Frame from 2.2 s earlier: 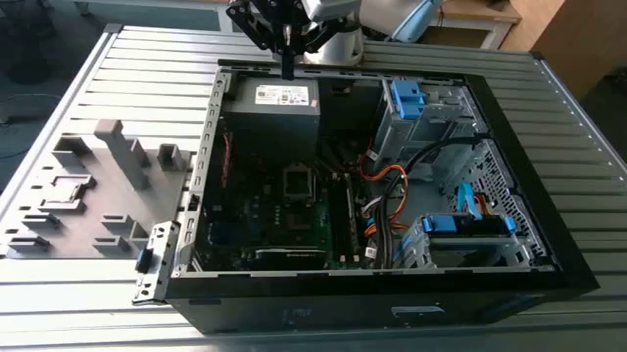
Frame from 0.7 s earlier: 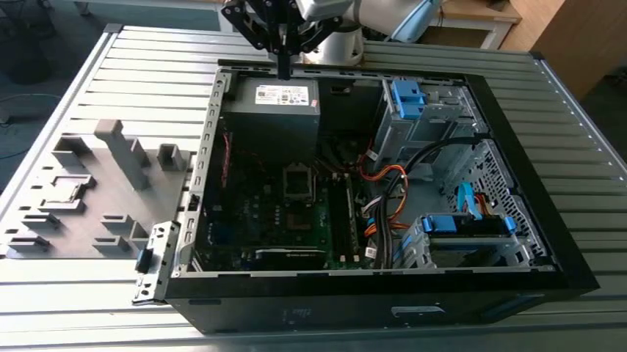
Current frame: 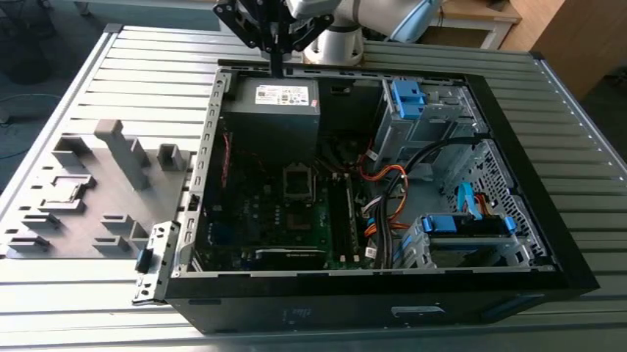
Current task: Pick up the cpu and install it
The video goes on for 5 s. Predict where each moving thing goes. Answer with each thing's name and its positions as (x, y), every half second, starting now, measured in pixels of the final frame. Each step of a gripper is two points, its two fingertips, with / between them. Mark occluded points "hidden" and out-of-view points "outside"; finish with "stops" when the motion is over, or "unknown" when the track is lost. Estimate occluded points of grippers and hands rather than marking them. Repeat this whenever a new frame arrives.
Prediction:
gripper: (280, 78)/(279, 78) (275, 77)/(274, 77) (271, 76)/(270, 76) (270, 76)/(270, 76) (270, 76)/(269, 76) (266, 76)/(265, 76) (259, 76)/(259, 76) (251, 75)/(251, 75) (240, 75)/(239, 75) (228, 74)/(227, 74) (214, 72)/(214, 72)

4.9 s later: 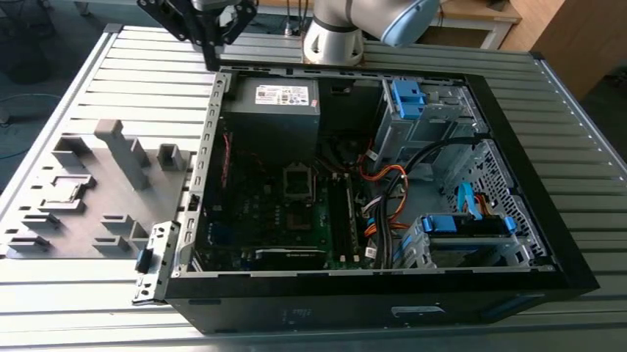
gripper: (217, 72)/(216, 72) (204, 71)/(204, 71) (192, 70)/(192, 70) (181, 69)/(181, 69) (170, 68)/(170, 68) (160, 68)/(160, 68) (150, 67)/(150, 67) (140, 66)/(140, 66) (130, 66)/(129, 66) (117, 66)/(117, 66) (104, 67)/(104, 67)

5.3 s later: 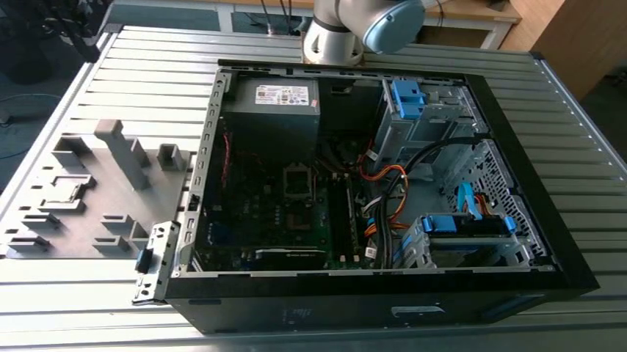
gripper: (97, 67)/(97, 67) (86, 68)/(85, 68) (76, 69)/(75, 69) (69, 70)/(69, 70) (69, 70)/(68, 70) (66, 71)/(66, 71) (61, 75)/(61, 75) (58, 82)/(57, 82) (56, 91)/(56, 91) (54, 100)/(54, 100) (52, 111)/(51, 111)

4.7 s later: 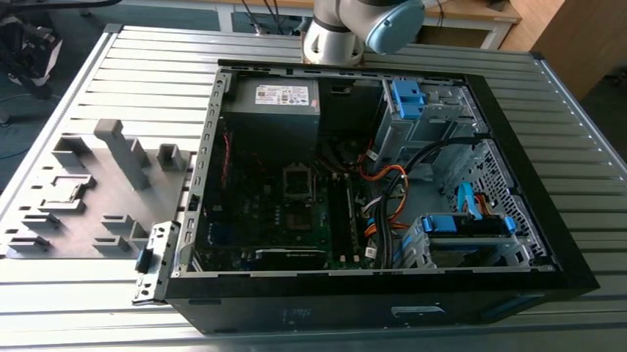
gripper: (53, 104)/(53, 104) (51, 115)/(50, 115) (48, 128)/(48, 128) (46, 141)/(46, 141) (44, 152)/(44, 152) (48, 158)/(47, 158) (50, 161)/(50, 161) stops

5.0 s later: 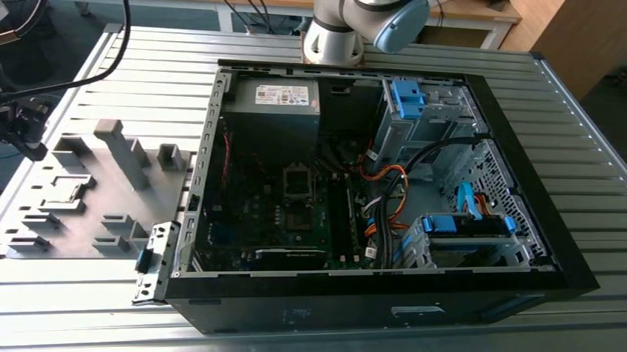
gripper: (49, 164)/(48, 164) (48, 165)/(47, 165) (48, 165)/(47, 165) (48, 165)/(47, 165) (49, 167)/(49, 167) (51, 171)/(50, 171) (52, 175)/(51, 175) (55, 178)/(55, 178) (59, 182)/(59, 182) (62, 186)/(61, 186) (64, 190)/(64, 190)

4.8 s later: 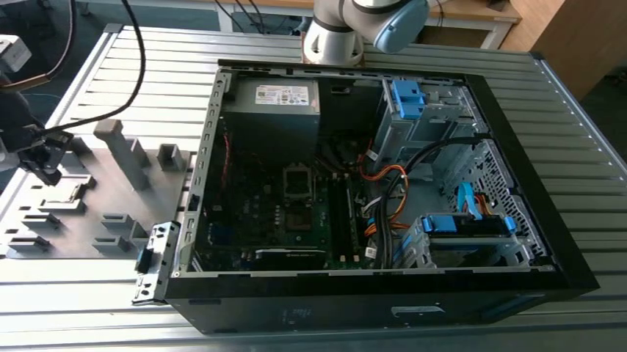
gripper: (63, 188)/(63, 188) (66, 191)/(65, 191) (69, 192)/(68, 192) (71, 192)/(71, 192) (70, 192)/(70, 192) (70, 195)/(69, 195) (70, 195)/(69, 195) (71, 195)/(68, 195) (77, 195)/(62, 195) (82, 194)/(56, 194) (84, 195)/(60, 195)

